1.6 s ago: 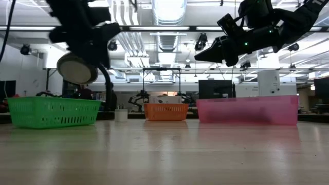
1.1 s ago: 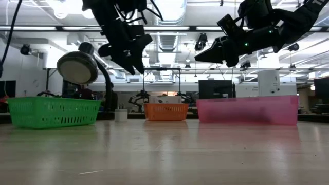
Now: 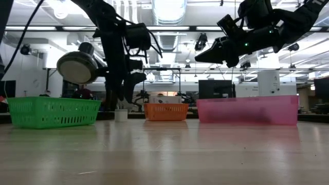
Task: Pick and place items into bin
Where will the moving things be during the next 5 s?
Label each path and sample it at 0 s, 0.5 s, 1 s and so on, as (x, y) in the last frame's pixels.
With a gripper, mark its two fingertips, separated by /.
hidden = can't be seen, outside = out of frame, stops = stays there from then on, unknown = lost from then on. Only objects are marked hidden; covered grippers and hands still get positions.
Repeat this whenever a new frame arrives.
white plug adapter: (121, 115) (121, 115) (121, 115) (122, 113) (119, 86) (80, 74) (68, 86) (65, 103) (63, 117) stops
robot's left gripper: (123, 99)/(130, 101) (120, 111)/(127, 115) (120, 116)/(125, 120) (121, 116)/(126, 118) (127, 93)/(132, 92) (80, 76)/(85, 75) (55, 94)/(61, 95) (55, 99)/(62, 100) (70, 90)/(76, 91) (140, 55)/(141, 54) (126, 50)/(123, 49)

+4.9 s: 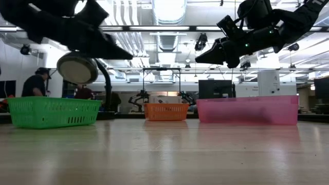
robot's left gripper: (133, 52)/(131, 51) (100, 41)/(94, 38) (82, 48)/(75, 45) (76, 53)/(76, 53) stops
robot's right gripper: (195, 61)/(195, 61) (195, 62)/(195, 62) (195, 63)/(195, 63) (198, 53)/(198, 53) (231, 54)/(231, 55) (250, 44)/(249, 44) (262, 46)/(261, 47) (262, 46)/(261, 47) (262, 44)/(261, 44) stops

